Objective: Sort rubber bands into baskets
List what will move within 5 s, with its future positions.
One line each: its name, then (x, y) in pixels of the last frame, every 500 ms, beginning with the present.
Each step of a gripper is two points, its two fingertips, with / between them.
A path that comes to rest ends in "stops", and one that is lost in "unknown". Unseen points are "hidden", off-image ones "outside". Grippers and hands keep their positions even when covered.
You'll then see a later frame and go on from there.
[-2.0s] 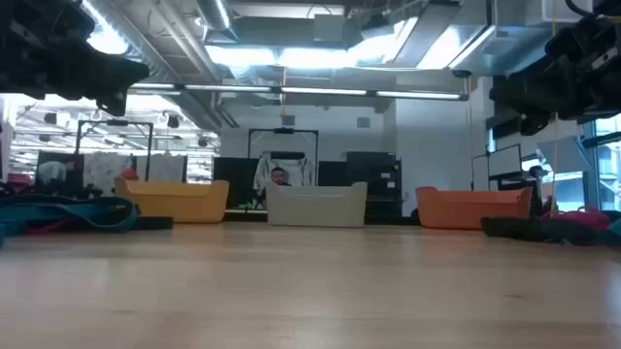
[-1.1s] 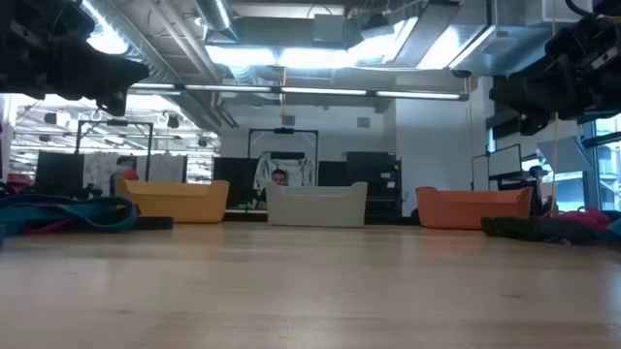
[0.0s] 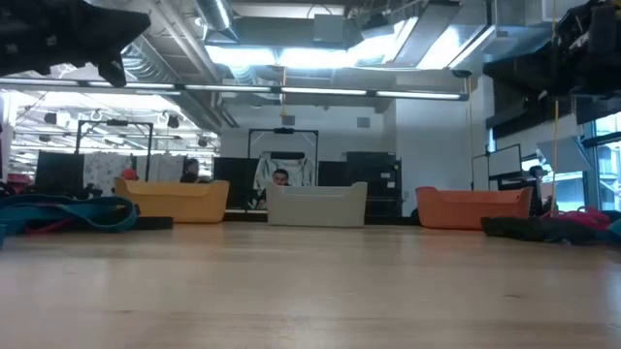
black rubber band: (134, 222) (134, 222) (134, 222) (134, 222) (134, 222) (134, 222) (134, 222) (134, 222) (134, 222) (137, 222) (155, 202)
robot's left gripper: (150, 20)/(150, 20) (171, 33)/(170, 33) (206, 72)/(206, 72) (192, 148)/(192, 148) (187, 171)/(187, 171) (182, 177)/(189, 171) (164, 199)/(170, 199) (161, 210)/(169, 213) (158, 223)/(166, 226) (167, 225)/(170, 227) (197, 194)/(198, 194)
robot's right gripper: (483, 71)/(483, 72) (492, 17)/(491, 18) outside (433, 0)/(433, 1) stops

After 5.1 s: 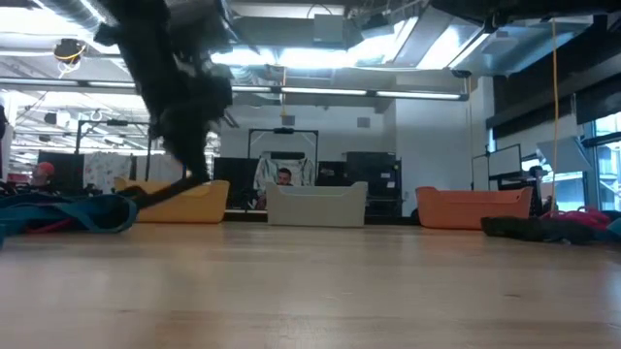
black rubber band: (160, 196) (207, 134) (194, 124) (191, 146) (187, 167) (184, 184) hidden hidden hidden hidden hidden
black rubber band: (109, 207) (118, 216) (118, 216) (118, 216) (118, 216) (118, 216) (118, 216) (118, 216) (118, 216) (124, 212) (153, 191)
robot's left gripper: (207, 176)/(207, 176) (216, 109)/(216, 109) (202, 91)/(203, 91) (188, 119)/(189, 120) (187, 151)/(193, 154) (184, 152)/(192, 155) (197, 148)/(201, 150) (167, 159)/(165, 159) (150, 177)/(147, 178) (135, 211)/(130, 216) (137, 219)/(136, 220)

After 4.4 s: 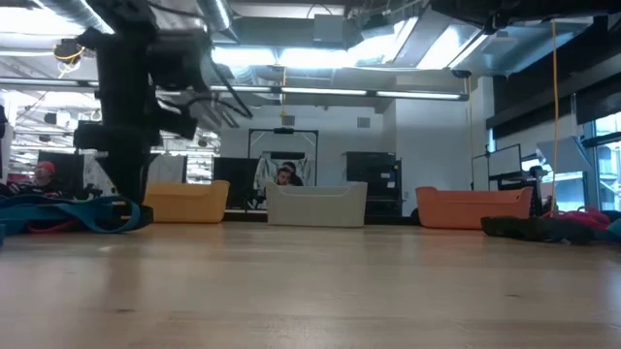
black rubber band: (118, 216) (147, 195) (176, 175) (198, 155) (191, 139) (188, 151) (183, 183) hidden hidden hidden hidden
robot's left gripper: (137, 205)/(133, 209) (134, 220)/(131, 223) (177, 183)/(177, 184) (207, 120)/(207, 120) (199, 105)/(199, 105) (186, 127)/(186, 128) (175, 136)/(179, 140) (178, 142)/(185, 147) (188, 140)/(190, 138) (155, 162)/(149, 160) (139, 196)/(130, 197)

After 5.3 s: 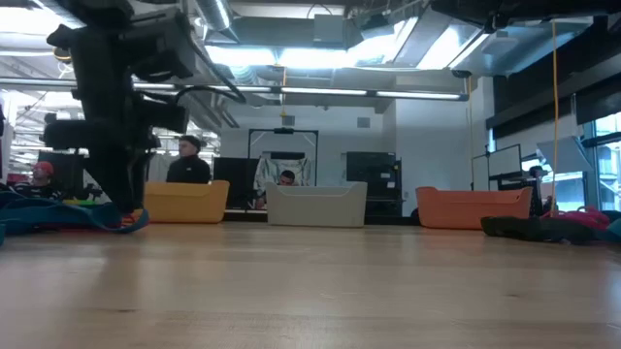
wide teal rubber band: (81, 216) (85, 213) (124, 192) (209, 158) (258, 149) (281, 157) (305, 165) (303, 165) (302, 165) hidden hidden
robot's left gripper: (138, 208)/(129, 213) (144, 205)/(144, 206) (184, 168)/(183, 168) (238, 118)/(237, 118) (281, 92)/(282, 92) (300, 105)/(301, 105) (308, 132)/(309, 133) (300, 136)/(307, 137) (293, 132)/(302, 133) (278, 160)/(288, 160) (310, 114)/(316, 111)

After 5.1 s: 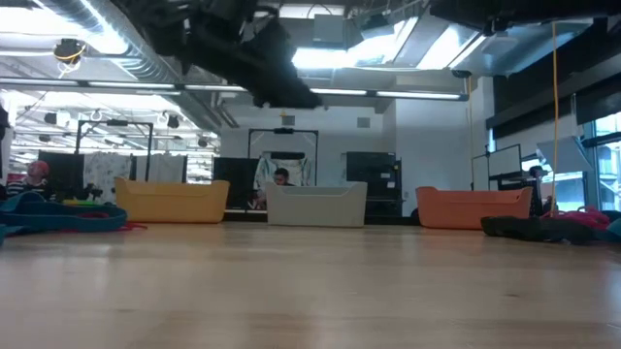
thin red rubber band: (557, 215) (557, 215) (557, 215) (557, 215) (557, 215) (557, 215) (557, 215) (557, 217) (557, 218) (549, 211) (515, 189)
robot's left gripper: (317, 103)/(322, 100) (309, 60)/(310, 55) (289, 59)/(289, 53) stops
robot's right gripper: (429, 14)/(429, 14) (420, 71)/(420, 71) (444, 106)/(444, 107) (494, 151)/(495, 152) (531, 195)/(531, 195) (547, 208)/(548, 207) (547, 211)/(550, 207) (546, 215)/(548, 212) (554, 220)/(554, 220) (537, 208)/(537, 208) (502, 165)/(502, 165)

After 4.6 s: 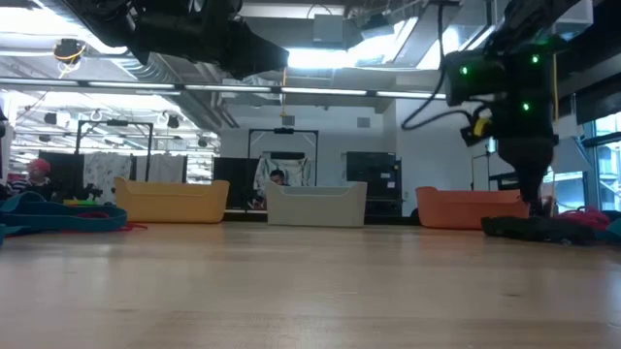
thin red rubber band: (547, 209) (507, 184) (468, 159) (460, 159) (469, 179) hidden hidden hidden hidden hidden hidden
robot's right gripper: (527, 198)/(527, 198) (495, 159)/(495, 159) (468, 129)/(468, 129) (463, 129)/(463, 129) (467, 151)/(467, 150) (476, 165)/(481, 160) (507, 170)/(513, 171) (508, 166)/(512, 167) (544, 205)/(547, 204) (550, 216)/(553, 215) (551, 216)/(551, 216)

